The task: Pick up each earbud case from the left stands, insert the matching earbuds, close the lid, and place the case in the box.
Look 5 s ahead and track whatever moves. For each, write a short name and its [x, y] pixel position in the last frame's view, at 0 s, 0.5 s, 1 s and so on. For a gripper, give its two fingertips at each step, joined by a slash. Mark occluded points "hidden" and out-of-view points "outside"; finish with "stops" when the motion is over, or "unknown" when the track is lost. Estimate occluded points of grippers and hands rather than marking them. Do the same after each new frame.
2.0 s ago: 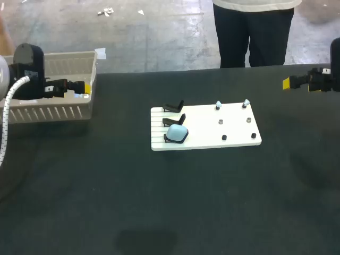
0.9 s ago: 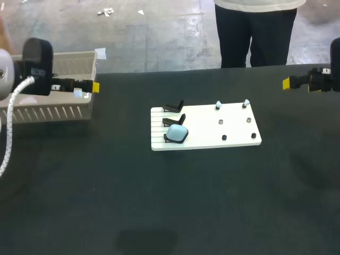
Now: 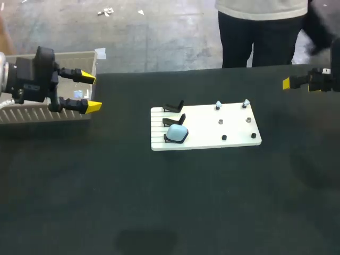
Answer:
robot's left gripper: [94, 81]/[100, 105] [106, 89]/[107, 112] [136, 110]/[138, 133] [149, 116]/[152, 139] [152, 120]/[155, 143] [164, 123]/[166, 145] [170, 121]/[169, 143] [173, 125]/[172, 139] [176, 130]/[176, 141] [179, 130]/[179, 143] [181, 132]/[180, 142]

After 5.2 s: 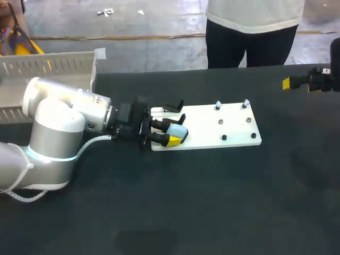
light blue earbud case: [177, 132] [175, 126] [175, 119] [184, 106] [194, 95] [203, 90] [206, 91] [195, 90] [187, 89] stops
robot's left gripper: [181, 133]/[180, 141] [180, 133]/[180, 139] [177, 122]/[177, 128] [184, 105]/[185, 111] [199, 97]/[200, 103] [206, 91]/[208, 97] [209, 94]/[211, 100] [198, 99]/[199, 105] [193, 90]/[194, 97] stops
robot's right gripper: [285, 86]/[309, 88] [285, 86]/[309, 88] [285, 87]/[309, 88] [246, 93]/[269, 87] [226, 98]/[247, 90] [216, 97]/[236, 87] [215, 92]/[235, 83] [226, 93]/[248, 85] [240, 100]/[267, 90] [239, 100]/[266, 90] [240, 106]/[266, 93]

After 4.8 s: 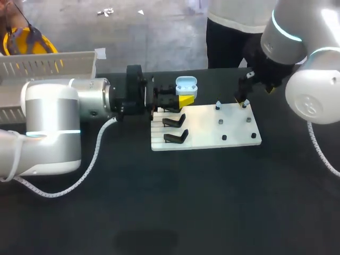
light blue earbud: [246, 103] [246, 103] [246, 103] [246, 103] [246, 103] hidden hidden hidden [249, 93] [251, 81] [250, 81]
robot's right gripper: [241, 103]/[268, 91] [239, 109]/[264, 96] [238, 110]/[262, 98] [240, 109]/[259, 99] [244, 107]/[255, 101] [244, 107]/[254, 102] [245, 106]/[251, 103] [246, 105]/[250, 103] [247, 95]/[252, 93] [249, 83]/[254, 81] [248, 82]/[253, 81]

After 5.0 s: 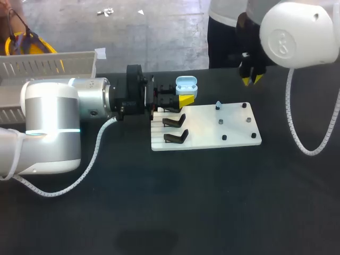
light blue earbud: [250, 81] [240, 90] [240, 91] [224, 81] [209, 79] [196, 78] [191, 81] [191, 82] [192, 84] [192, 86] [192, 87]
robot's right gripper: [248, 82]/[253, 81] [237, 91]/[244, 92] [238, 92]/[244, 95] [223, 83]/[229, 85] [210, 73]/[216, 75] [194, 79]/[200, 81] [190, 81]/[196, 82] [190, 83]/[196, 84] [190, 83]/[196, 84] [190, 87]/[197, 88] [182, 77]/[204, 82]

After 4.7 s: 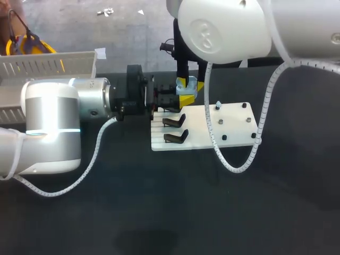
robot's right gripper: [189, 86]/[198, 88] [184, 71]/[217, 78] [202, 81]/[241, 84] [218, 78]/[254, 86] [223, 93]/[255, 101] [210, 99]/[239, 108] [208, 103]/[231, 111] [213, 104]/[227, 109] [215, 105]/[227, 109] [215, 105]/[226, 109] [214, 106]/[224, 110]

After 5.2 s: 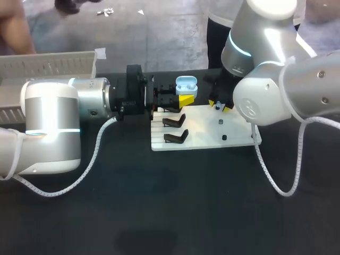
light blue earbud: [218, 105] [218, 105] [218, 105] [219, 104] [221, 103] [225, 101] [226, 99] [219, 84] [202, 76] [192, 77] [186, 79]
robot's right gripper: [214, 106]/[224, 110] [214, 105]/[223, 109] [215, 106]/[222, 109] [216, 106]/[221, 109] [219, 104]/[224, 106] [223, 101]/[229, 103] [224, 101]/[230, 102] [216, 87]/[222, 87] [199, 79]/[205, 77] [188, 79]/[193, 78] [182, 82]/[188, 80]

